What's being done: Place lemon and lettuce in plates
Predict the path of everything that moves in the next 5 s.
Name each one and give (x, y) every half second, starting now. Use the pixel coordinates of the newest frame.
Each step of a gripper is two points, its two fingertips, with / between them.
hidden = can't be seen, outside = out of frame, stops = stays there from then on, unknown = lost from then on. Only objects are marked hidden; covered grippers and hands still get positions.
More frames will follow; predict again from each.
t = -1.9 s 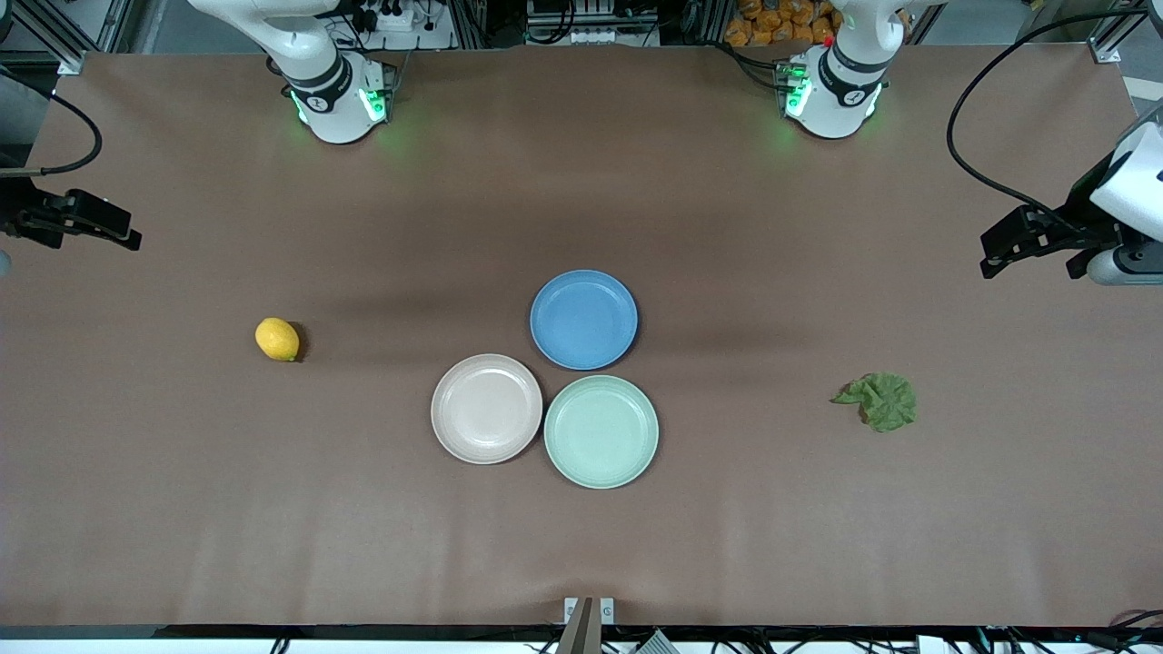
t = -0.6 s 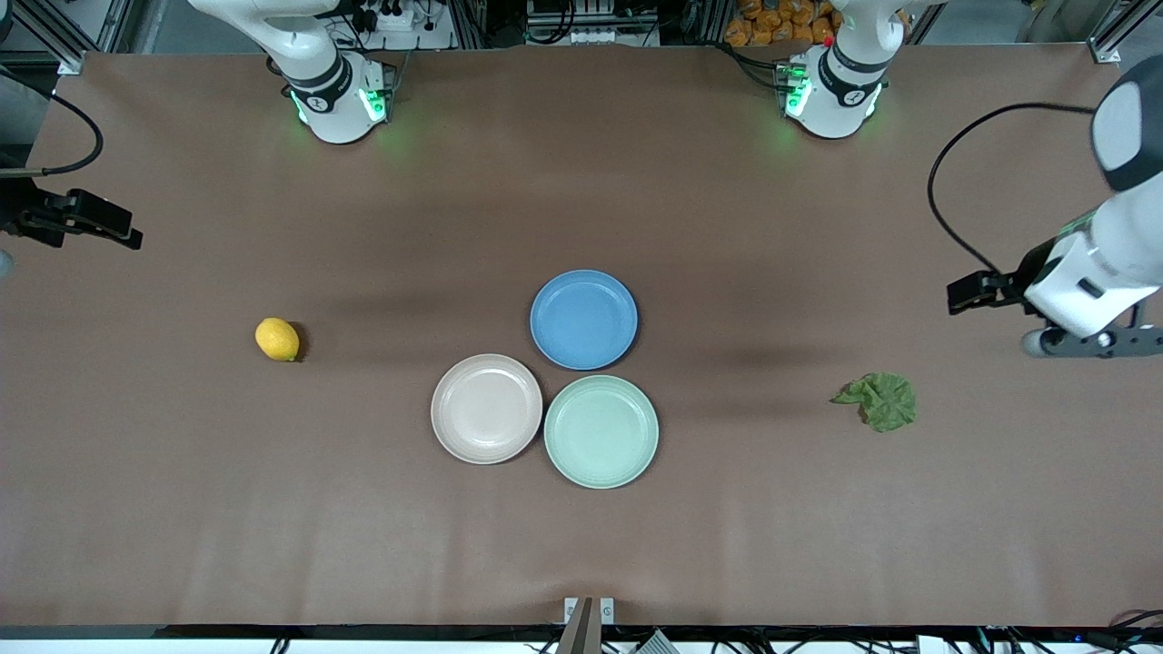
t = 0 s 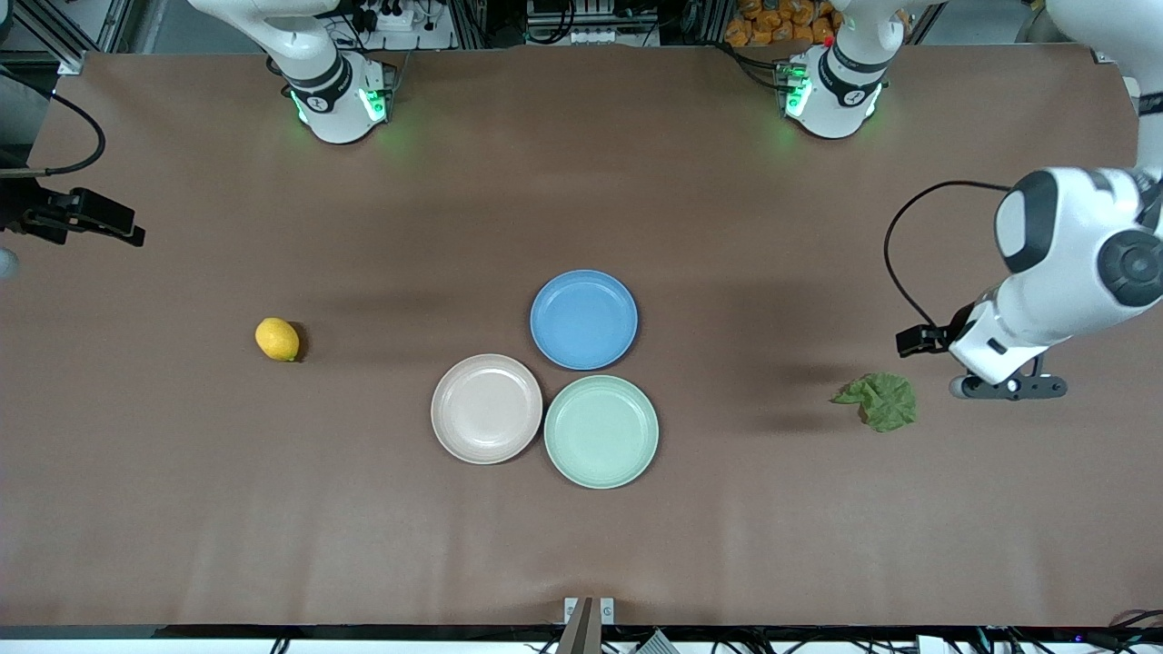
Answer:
green lettuce leaf: (879, 401) (879, 401) (879, 401) (879, 401) (878, 402) (868, 401) (813, 388) (721, 379) (648, 391) (634, 408) (621, 424)
robot's left gripper: (903, 352)/(960, 352) (884, 371)/(937, 372) (865, 383)/(914, 384) (853, 390)/(901, 392) (850, 395)/(884, 396) (859, 401)/(861, 401) (808, 389)/(810, 389) (720, 374)/(722, 375) (640, 388)/(641, 389) (606, 398)/(630, 410) (615, 415)/(665, 437)
robot's right gripper: (69, 237)/(140, 239) (98, 253)/(166, 252) (132, 292)/(196, 283) (186, 335)/(238, 308) (211, 356)/(256, 327) (231, 358)/(275, 331) (244, 360)/(287, 334) (253, 367)/(294, 341) (253, 360)/(293, 335) stops

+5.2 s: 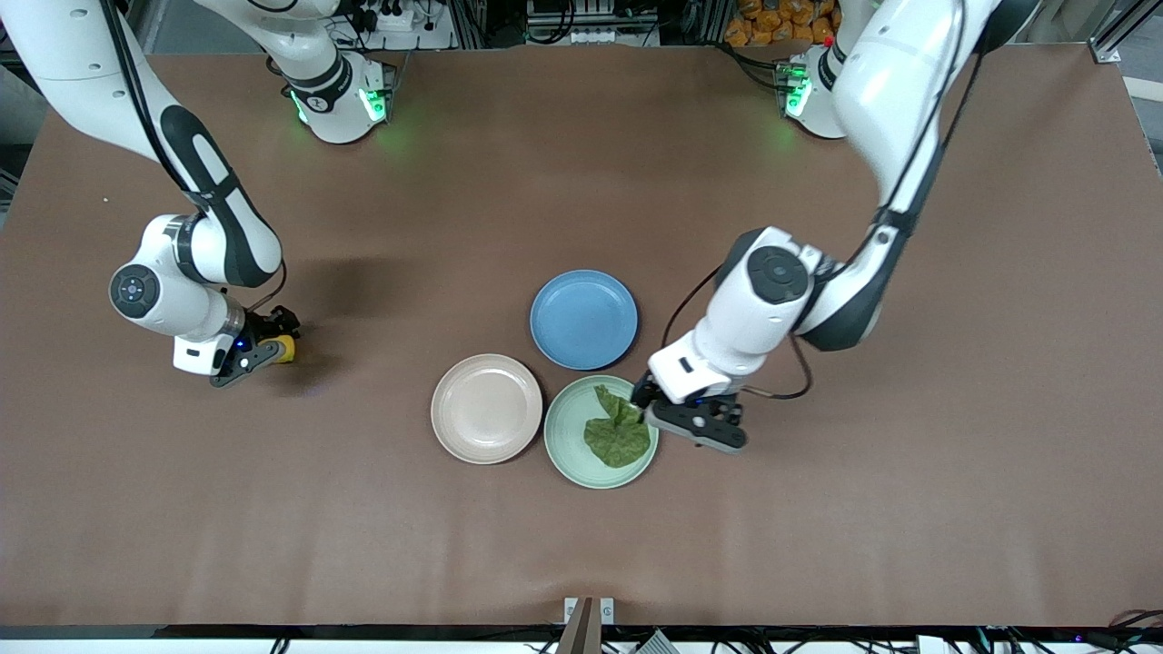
yellow lemon: (274, 342) (273, 347) (274, 361) (314, 370) (370, 376) (426, 382) (472, 387) (489, 384) (489, 376) stops
robot's left gripper: (641, 418)/(694, 439) (746, 390)/(809, 403) (848, 351)/(918, 354) (913, 284)/(991, 281) (943, 233)/(1025, 227) (967, 232)/(1045, 223) (960, 242)/(1037, 234) (961, 250)/(1039, 242) (961, 259)/(1039, 252) (961, 260)/(1039, 252) (968, 251)/(1044, 242)
robot's right gripper: (261, 354)/(294, 334) (266, 354)/(292, 338) (264, 364)/(293, 350) (310, 372)/(340, 360) (366, 377)/(396, 366) (432, 387)/(463, 380) (459, 387)/(490, 381) (474, 383)/(511, 376) (458, 390)/(505, 383) (400, 394)/(452, 389) (308, 388)/(359, 381)

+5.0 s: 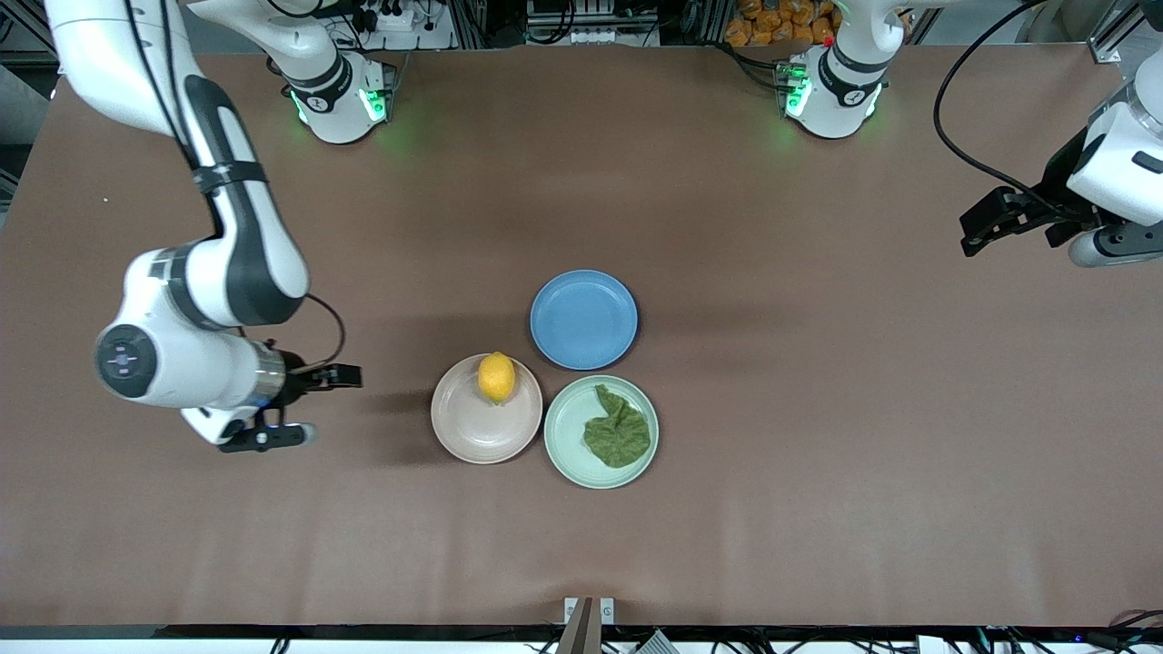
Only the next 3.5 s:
robot's right gripper: (308, 388)/(359, 381) (214, 384)/(268, 378) (138, 352)/(198, 345) (81, 289)/(147, 282) (40, 239)/(114, 235) (39, 241)/(114, 238) (44, 238)/(118, 235) (59, 239)/(134, 234)

